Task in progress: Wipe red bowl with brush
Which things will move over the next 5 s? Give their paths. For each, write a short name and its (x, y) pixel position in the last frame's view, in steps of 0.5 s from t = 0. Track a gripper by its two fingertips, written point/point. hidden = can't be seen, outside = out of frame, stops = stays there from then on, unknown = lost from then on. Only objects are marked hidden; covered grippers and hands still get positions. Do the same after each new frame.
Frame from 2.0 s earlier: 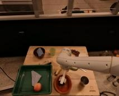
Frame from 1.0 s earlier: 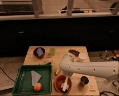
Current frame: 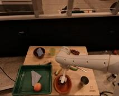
white-handled dish brush: (64, 77) (62, 83) (66, 84) (67, 80) (63, 80) (63, 83) (68, 84) (66, 81) (64, 80) stops
robot's right gripper: (66, 70)/(65, 70) (64, 74)/(63, 74) (69, 76)/(68, 76) (70, 73)/(69, 72) (65, 72)/(64, 72) (64, 76)/(63, 76) (71, 76)/(70, 76) (70, 73)/(69, 73) (67, 72)/(66, 72) stops

